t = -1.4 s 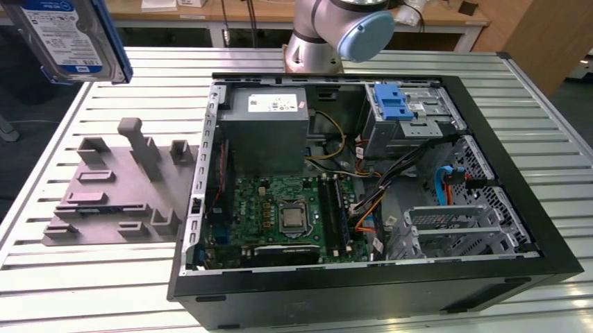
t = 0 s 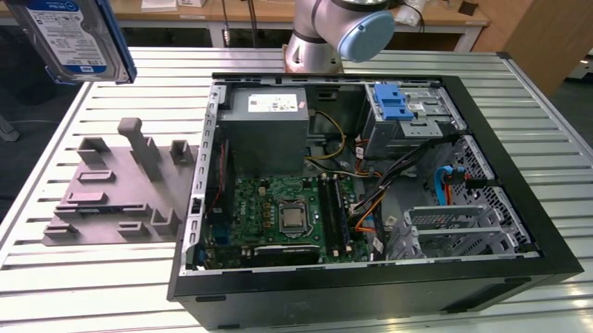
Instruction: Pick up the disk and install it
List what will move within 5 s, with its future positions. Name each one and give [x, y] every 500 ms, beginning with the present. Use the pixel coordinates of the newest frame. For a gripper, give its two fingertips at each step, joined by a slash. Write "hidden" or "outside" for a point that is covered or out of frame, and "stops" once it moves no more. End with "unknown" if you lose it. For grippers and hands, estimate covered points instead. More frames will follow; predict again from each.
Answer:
gripper: outside/[14, 5] outside/[16, 5] outside/[18, 5] outside/[19, 5] outside/[20, 5] outside/[22, 5] outside/[23, 5] stops

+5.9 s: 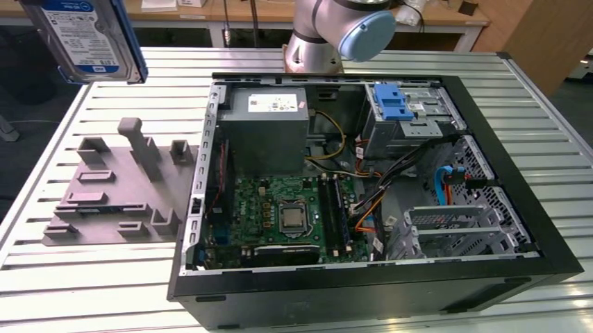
hard disk drive in blue caddy: [86, 36] [87, 36] [88, 36] [89, 36] [90, 36] [91, 36] [94, 38] [97, 40] [100, 42] [103, 43] [107, 43]
gripper: outside/[29, 5] outside/[30, 5] outside/[31, 5] outside/[32, 5] outside/[33, 5] outside/[35, 5] outside/[39, 5] outside/[40, 6] [49, 0]/[38, 11] [55, 1]/[45, 13] [61, 2]/[51, 13]

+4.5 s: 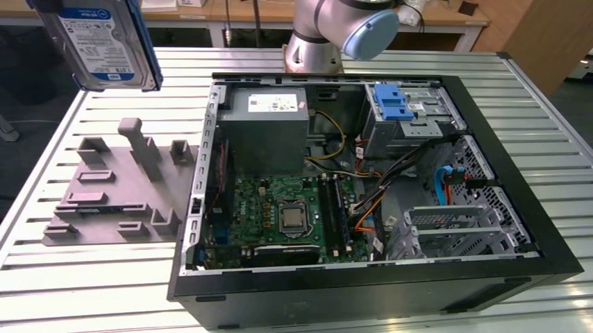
hard disk drive in blue caddy: [103, 43] [107, 43] [112, 43] [116, 43] [120, 43] [124, 43] [127, 43] [130, 43] [133, 43] [136, 43] [139, 43]
gripper: [55, 1]/[45, 13] [61, 2]/[51, 13] [66, 2]/[57, 13] [71, 2]/[62, 13] [76, 2]/[66, 13] [80, 2]/[70, 14] [83, 2]/[74, 14] [87, 3]/[78, 14] [90, 3]/[81, 14] [93, 3]/[84, 14] [96, 3]/[87, 14]

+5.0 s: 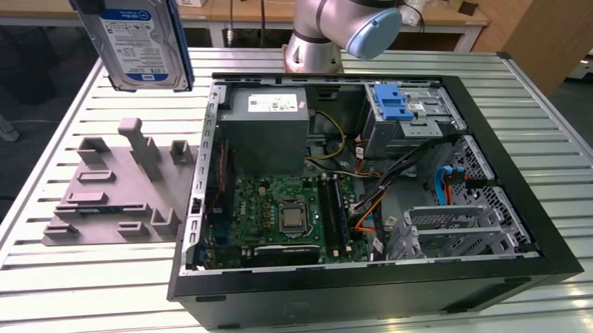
hard disk drive in blue caddy: [139, 43] [142, 43] [144, 43] [147, 43] [150, 43] [153, 43] [157, 43] [160, 44] [165, 44] [171, 44] [178, 44]
gripper: [96, 3]/[87, 14] [99, 3]/[90, 14] [101, 3]/[93, 14] [105, 3]/[97, 14] [108, 3]/[100, 14] [111, 3]/[104, 14] [115, 3]/[107, 14] [118, 3]/[111, 14] [123, 3]/[116, 14] [130, 3]/[123, 15] [138, 4]/[131, 15]

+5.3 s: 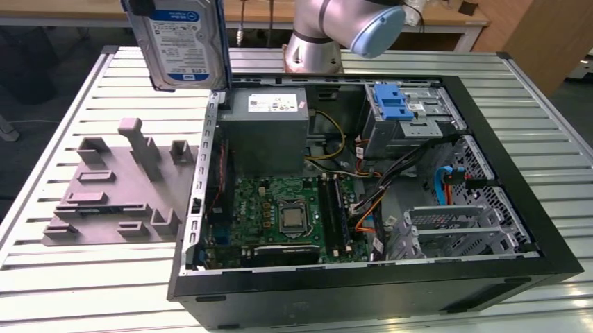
hard disk drive in blue caddy: [183, 44] [189, 44] [196, 44] [204, 44] [212, 44] [219, 44] [223, 44] stops
gripper: [143, 4]/[137, 15] [152, 4]/[146, 15] [159, 4]/[154, 15] [168, 4]/[163, 15] [177, 5]/[172, 16] [185, 5]/[181, 16] [189, 5]/[185, 16] stops

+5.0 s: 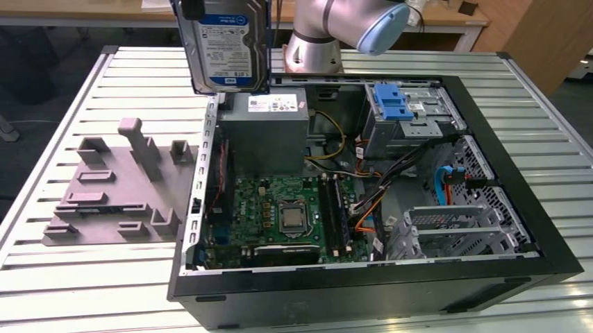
hard disk drive in blue caddy: [226, 47] [229, 47] [232, 47] [235, 47] [238, 47] [241, 47] [245, 47] [248, 47] [252, 47] [256, 47] [261, 47]
gripper: [192, 8]/[188, 19] [194, 8]/[190, 19] [198, 8]/[194, 19] [201, 8]/[198, 19] [204, 8]/[201, 19] [207, 8]/[204, 19] [210, 8]/[207, 20] [214, 8]/[211, 20] [218, 9]/[215, 20] [223, 9]/[221, 20] [228, 9]/[226, 20]

